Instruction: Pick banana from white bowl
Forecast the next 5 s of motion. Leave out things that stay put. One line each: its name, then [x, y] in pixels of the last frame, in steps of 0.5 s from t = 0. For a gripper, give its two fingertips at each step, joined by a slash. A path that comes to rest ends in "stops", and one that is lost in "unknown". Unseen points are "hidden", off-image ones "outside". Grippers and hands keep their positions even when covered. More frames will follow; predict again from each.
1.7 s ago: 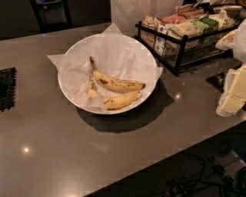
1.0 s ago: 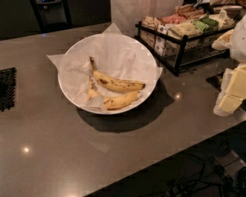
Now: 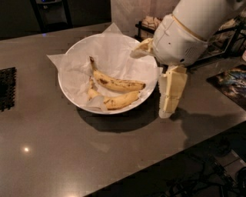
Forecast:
robot gripper: [164, 117]/[131, 56] [136, 117]/[111, 60] [125, 115]/[105, 65] [122, 110]/[106, 72] [118, 99]/[111, 80] [123, 99]/[118, 79] [119, 98]/[116, 77] [112, 97]/[110, 76] stops

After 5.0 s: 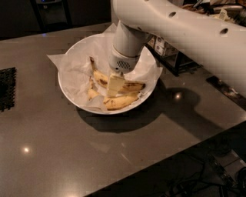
spotted yellow banana: [115, 83] [115, 83] [115, 84] [115, 84] [115, 84] [115, 84] [115, 84] [115, 83] [115, 82] [108, 77] [100, 68]
robot gripper: [111, 97]/[110, 78] [111, 95]/[111, 77] [110, 93]/[111, 77] [110, 91]/[111, 76] [109, 92]/[111, 77] [110, 93]/[111, 78] [112, 94]/[113, 80] [115, 95]/[115, 81] [116, 95]/[117, 81] [111, 91]/[111, 76] [106, 83]/[103, 67]

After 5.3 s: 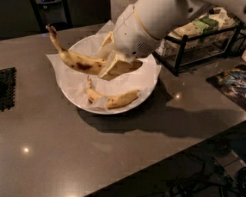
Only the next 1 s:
spotted yellow banana: [94, 63] [92, 63] [106, 75]
robot gripper: [102, 78]/[98, 60] [105, 81]/[99, 58] [118, 95]/[112, 71]

